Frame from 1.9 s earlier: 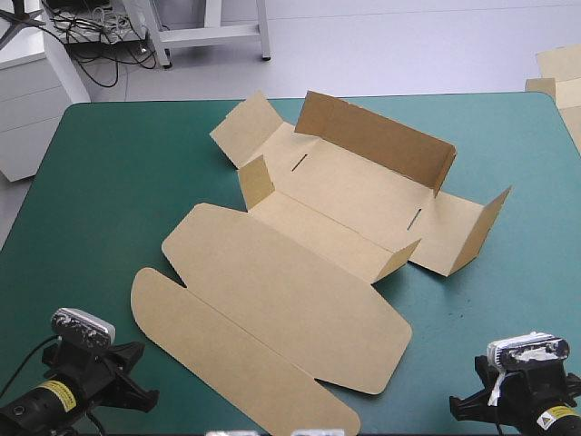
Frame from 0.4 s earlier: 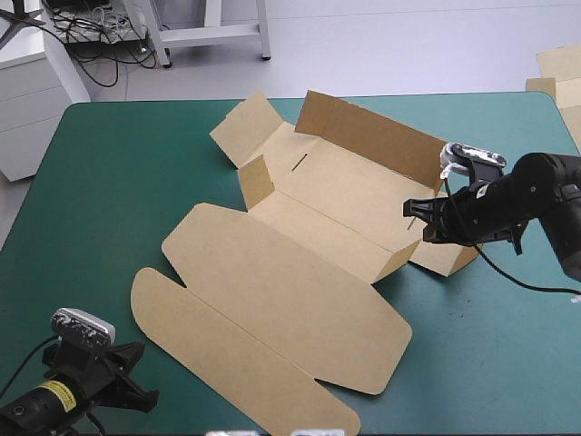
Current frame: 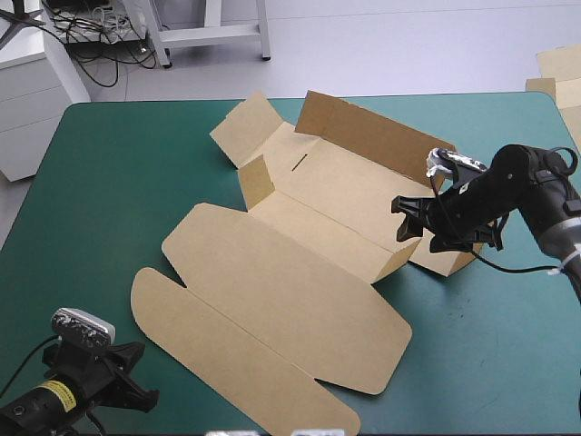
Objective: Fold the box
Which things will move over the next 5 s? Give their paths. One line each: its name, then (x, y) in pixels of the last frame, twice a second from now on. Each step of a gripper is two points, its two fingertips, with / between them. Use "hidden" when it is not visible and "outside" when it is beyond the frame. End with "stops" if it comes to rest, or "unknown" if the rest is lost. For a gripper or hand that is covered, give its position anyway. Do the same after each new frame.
brown cardboard box: (314, 258) (314, 258) (314, 258) (313, 260) (310, 264) (304, 274) (297, 283) (292, 290) stops
right gripper: (399, 239)/(432, 249) (389, 246)/(421, 259) (381, 254)/(409, 269) (387, 257)/(402, 264) (384, 256)/(389, 256) (352, 237)/(355, 236) (319, 219)/(321, 215) (293, 206)/(295, 196) (313, 189)/(319, 166) (399, 132)/(414, 107) (541, 184)/(568, 173)

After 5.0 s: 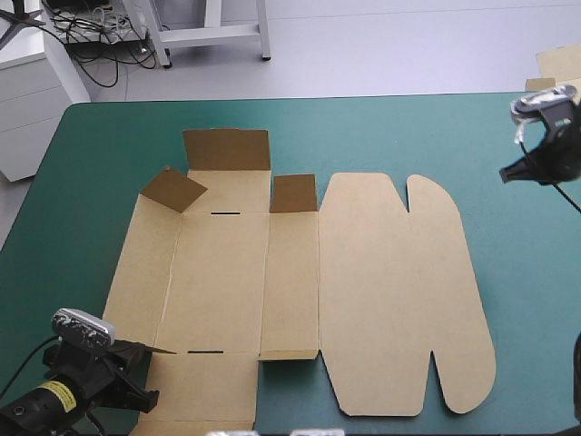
left gripper: (102, 338)/(142, 346) (102, 338)/(142, 346) (94, 283)/(135, 293) (75, 251)/(113, 262) (48, 232)/(80, 245) (34, 218)/(58, 232) (65, 218)/(78, 227) (100, 228)/(105, 234) (148, 270)/(153, 276) (171, 288)/(175, 296) (162, 293)/(167, 299)
right gripper: (539, 180)/(567, 168) (564, 262)/(579, 257) (539, 295)/(568, 290) (527, 308)/(561, 303) (526, 309)/(559, 304) (525, 310)/(557, 304) (524, 309)/(553, 304) (523, 309)/(549, 303) (522, 309)/(546, 303) stops

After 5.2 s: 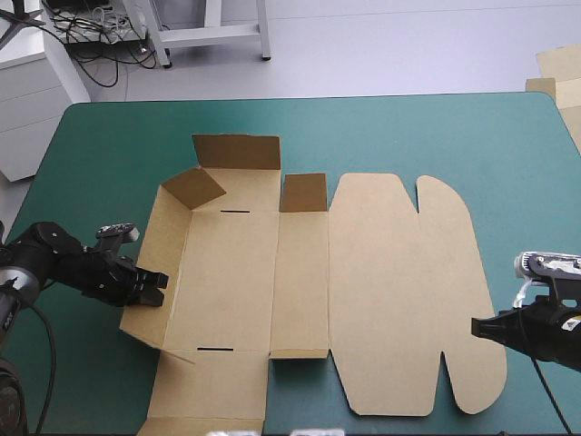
brown cardboard box: (305, 288) (303, 288) (300, 286) (297, 280) (291, 260) (325, 284) (340, 299) (357, 300) stops
left gripper: (156, 295)/(162, 301) (155, 294)/(160, 299) (153, 292)/(158, 297) (151, 290)/(155, 295) (156, 224)/(160, 230) (214, 187)/(217, 191) (289, 171)/(288, 180) (321, 171)/(319, 180) stops
right gripper: (522, 309)/(545, 303) (522, 309)/(545, 303) (522, 309)/(545, 303) (522, 309)/(545, 303) (522, 309)/(545, 303) (522, 309)/(545, 303) (522, 309)/(545, 303) (517, 311)/(542, 302) (505, 318)/(527, 304) (491, 329)/(503, 317) (473, 343)/(481, 336)

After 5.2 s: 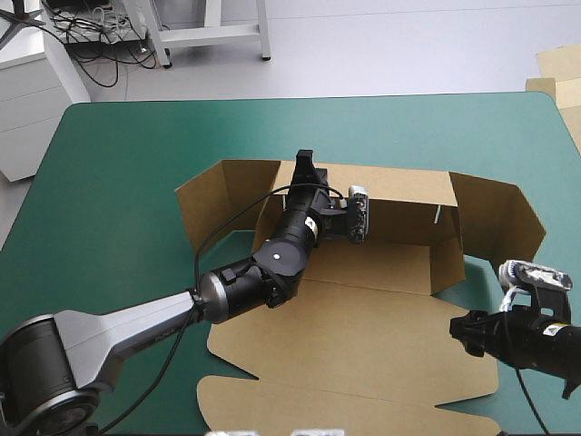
brown cardboard box: (357, 299) (356, 300) (355, 300) (354, 301) (351, 301) (344, 302) stops
left gripper: (321, 172)/(320, 180) (319, 176)/(318, 184) (318, 181)/(316, 189) stops
right gripper: (467, 348)/(472, 343) (485, 280)/(489, 275) (503, 212)/(507, 207) (502, 184)/(505, 178) (487, 194)/(489, 189) (470, 221)/(472, 216) (453, 246)/(454, 241) (437, 269)/(440, 264) (429, 256)/(432, 251) (421, 241)/(424, 235) (424, 236)/(429, 229)

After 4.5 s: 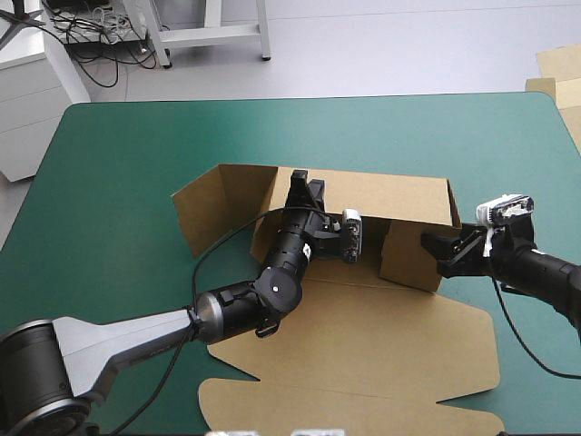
brown cardboard box: (340, 302) (341, 302) (342, 302) (342, 302) (345, 302) (356, 300) (367, 298) (371, 297) (369, 296) (366, 300) (361, 306)
left gripper: (318, 183)/(316, 191) (318, 183)/(316, 191) (318, 183)/(316, 191) (320, 183)/(318, 192) (320, 183)/(318, 194) (321, 181)/(317, 203) (322, 178)/(316, 213) (259, 169)/(263, 200) (123, 152)/(150, 162) (50, 157)/(86, 158) (38, 180)/(71, 182)
right gripper: (421, 241)/(424, 235) (424, 236)/(429, 229) (427, 231)/(435, 223) (431, 227)/(438, 220) (432, 223)/(439, 217) (434, 210)/(440, 205) (435, 197)/(441, 192) (434, 188)/(440, 184) (429, 184)/(435, 181) (417, 184)/(424, 182) (401, 184)/(410, 183)

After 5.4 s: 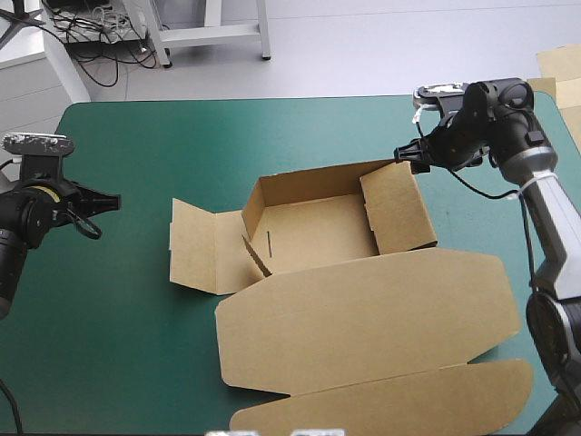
brown cardboard box: (358, 302) (358, 302) (358, 302) (357, 301) (363, 298) (368, 296) (366, 278) (371, 229) (366, 228) (361, 227) (359, 226)
left gripper: (38, 182)/(71, 183) (33, 187)/(67, 188) (39, 189)/(72, 191) (42, 192)/(74, 195) (42, 193)/(74, 195) (41, 193)/(74, 195) (42, 192)/(70, 195) (60, 191)/(78, 193) (103, 191)/(115, 195) (147, 191)/(153, 198) (172, 192)/(174, 199)
right gripper: (412, 171)/(420, 170) (407, 197)/(413, 195) (395, 220)/(403, 218) (407, 223)/(427, 218) (414, 221)/(429, 217) (418, 218)/(427, 215) (427, 206)/(436, 204) (459, 172)/(467, 171) (455, 168)/(463, 166) (451, 164)/(459, 162) (448, 162)/(457, 160)

